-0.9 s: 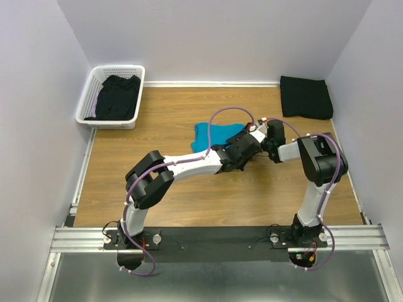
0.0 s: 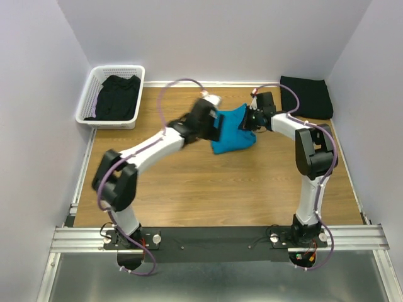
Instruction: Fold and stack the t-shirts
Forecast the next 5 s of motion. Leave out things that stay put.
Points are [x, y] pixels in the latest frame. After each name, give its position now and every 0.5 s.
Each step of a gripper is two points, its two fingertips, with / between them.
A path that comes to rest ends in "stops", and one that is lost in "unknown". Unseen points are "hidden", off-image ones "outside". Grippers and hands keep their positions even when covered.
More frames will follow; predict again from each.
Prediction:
folded blue t-shirt: [233, 130] [253, 106] [270, 97] [282, 93] [291, 92] [296, 92] [301, 92] stops
robot's left gripper: [206, 131]/[221, 135] [152, 132]/[168, 131] [150, 140]/[166, 138] [150, 140]/[166, 138] [150, 140]/[166, 139] [150, 141]/[166, 140] [151, 141]/[166, 140] [146, 131]/[162, 129] [119, 123]/[138, 117] [92, 144]/[109, 135] [93, 153]/[112, 142]
robot's right gripper: [241, 128]/[241, 128] [267, 96]/[267, 96] [288, 88]/[288, 88] [294, 87]/[294, 87] [302, 85]/[302, 85] [310, 88]/[310, 88] [309, 94]/[323, 91] [325, 80]/[345, 80] [339, 80]/[365, 92] [323, 129]/[347, 139] [315, 138]/[339, 147]

